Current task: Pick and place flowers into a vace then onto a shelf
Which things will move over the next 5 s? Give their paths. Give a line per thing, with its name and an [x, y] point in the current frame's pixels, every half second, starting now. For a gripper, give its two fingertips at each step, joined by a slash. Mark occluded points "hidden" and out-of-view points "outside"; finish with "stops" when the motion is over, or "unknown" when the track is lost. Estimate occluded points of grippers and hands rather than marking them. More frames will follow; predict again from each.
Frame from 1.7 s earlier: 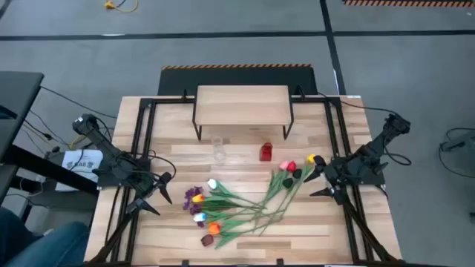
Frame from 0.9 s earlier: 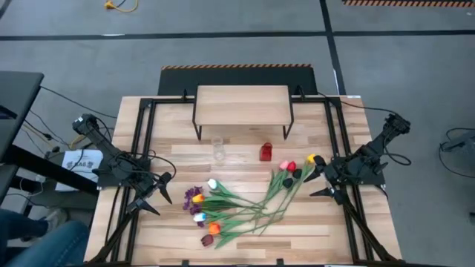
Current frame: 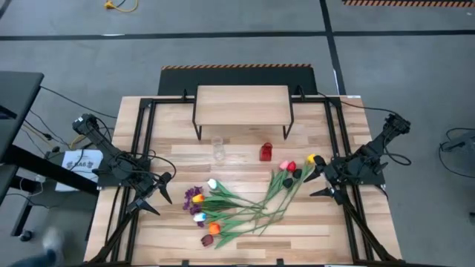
robot's left gripper: [171, 204]/[160, 215] [171, 204]/[160, 215] [171, 204]/[160, 215] [171, 204]/[160, 215] [173, 202]/[162, 213] [167, 186]/[156, 199] [171, 179]/[163, 193] [181, 173]/[178, 188] [193, 169]/[193, 185] [199, 173]/[199, 189] [200, 180]/[198, 197]
robot's right gripper: [309, 195]/[304, 182] [309, 195]/[304, 182] [309, 195]/[304, 182] [309, 195]/[304, 182] [309, 195]/[304, 182] [309, 195]/[304, 182] [304, 184]/[301, 171] [302, 172]/[300, 160] [305, 138]/[310, 130] [293, 164]/[293, 151] [274, 181]/[274, 166]

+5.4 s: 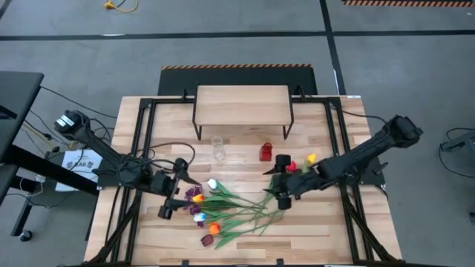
robot's left gripper: [201, 187]/[196, 203] [203, 186]/[199, 203] [204, 178]/[202, 195] [204, 178]/[202, 195] [204, 178]/[202, 195] [205, 180]/[203, 196] [203, 194]/[198, 210] stops
robot's right gripper: [262, 190]/[262, 175] [255, 195]/[255, 181] [243, 196]/[244, 182] [236, 216]/[233, 202] [245, 222]/[239, 210] [247, 222]/[242, 210] [246, 230]/[243, 221] [245, 228]/[243, 219] [243, 228]/[241, 219] [241, 228]/[240, 220] [240, 226]/[239, 221]

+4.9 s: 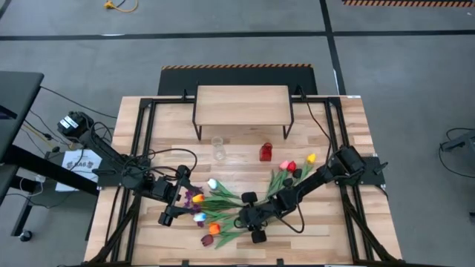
orange tulip: [235, 222] [235, 224] [229, 227] [223, 229] [218, 225] [215, 201] [213, 200] [212, 204] [212, 206] [212, 205] [212, 202]
robot's left gripper: [203, 194]/[197, 211] [203, 194]/[197, 211] [203, 195]/[197, 211] [203, 195]/[198, 211] [203, 195]/[198, 211] [202, 195]/[197, 212] [215, 198]/[212, 216] [221, 198]/[221, 217] [218, 206]/[218, 214] [219, 204]/[219, 204] [217, 195]/[217, 195]
robot's right gripper: [240, 226]/[239, 220] [239, 228]/[239, 227] [232, 229]/[232, 229] [226, 232]/[226, 231] [224, 221]/[223, 221] [217, 199]/[217, 198] [217, 200]/[217, 198] [219, 204]/[219, 203] [220, 205]/[219, 203] [221, 207]/[220, 201] [226, 213]/[225, 196]

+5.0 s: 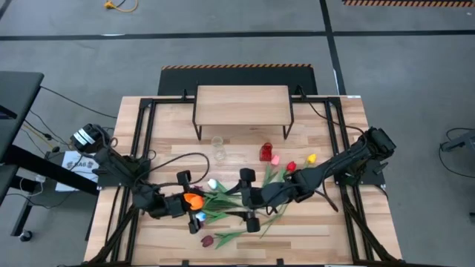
orange tulip: [212, 202] [197, 174] [198, 134] [200, 131] [194, 131] [194, 131] [197, 133] [201, 134] [203, 135] [204, 134] [211, 137]
robot's left gripper: [217, 195]/[217, 195] [208, 169]/[208, 169] [206, 133]/[206, 133] [206, 131]/[206, 131] [200, 130]/[200, 130] [199, 131]/[199, 131] [203, 136]/[204, 137] [206, 134]/[207, 136] [206, 132]/[207, 133] stops
robot's right gripper: [226, 213]/[225, 196] [242, 212]/[242, 196] [248, 219]/[247, 202] stops

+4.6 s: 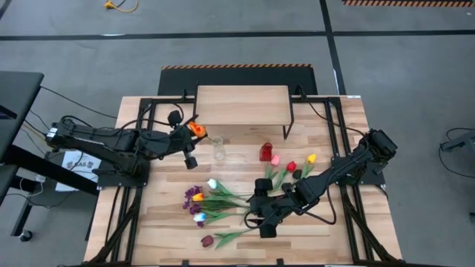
orange tulip: [204, 134] [213, 138] [222, 141] stops
robot's left gripper: [206, 132]/[207, 133] [205, 127]/[208, 135] [204, 128]/[209, 139] [198, 137]/[202, 148] [198, 173]/[199, 187] [201, 196]/[201, 210] [204, 202]/[204, 217] [204, 202]/[204, 217] [205, 204]/[204, 218] [205, 208]/[203, 222] [204, 212]/[202, 227]
robot's right gripper: [248, 219]/[247, 203] [248, 219]/[247, 203] [248, 219]/[247, 203] [252, 217]/[252, 201] [257, 231]/[255, 214] [247, 233]/[245, 217] [244, 236]/[241, 222] [245, 243]/[241, 228] stops

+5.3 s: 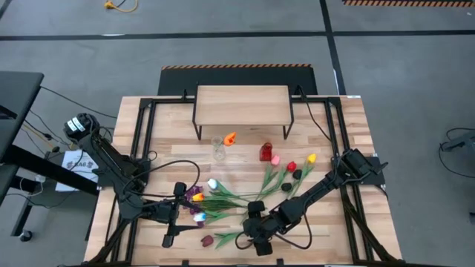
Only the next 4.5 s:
maroon tulip: [232, 235] [232, 235] [232, 235] [232, 234] [230, 234] [221, 233] [216, 207] [213, 199] [215, 185] [211, 176]
robot's left gripper: [204, 212]/[201, 227] [204, 212]/[202, 227] [204, 212]/[201, 227] [204, 213]/[201, 228] [204, 215]/[201, 230] [202, 227]/[196, 241] [206, 216]/[203, 230] [206, 207]/[205, 222] [205, 209]/[203, 224] [205, 214]/[202, 229]
robot's right gripper: [248, 240]/[246, 225] [251, 237]/[249, 223] [250, 236]/[249, 226] [247, 233]/[247, 230] [245, 236]/[245, 235] [237, 236]/[237, 235] [224, 207]/[224, 207] [222, 198]/[222, 198] [231, 188]/[231, 188] [223, 183]/[223, 183]

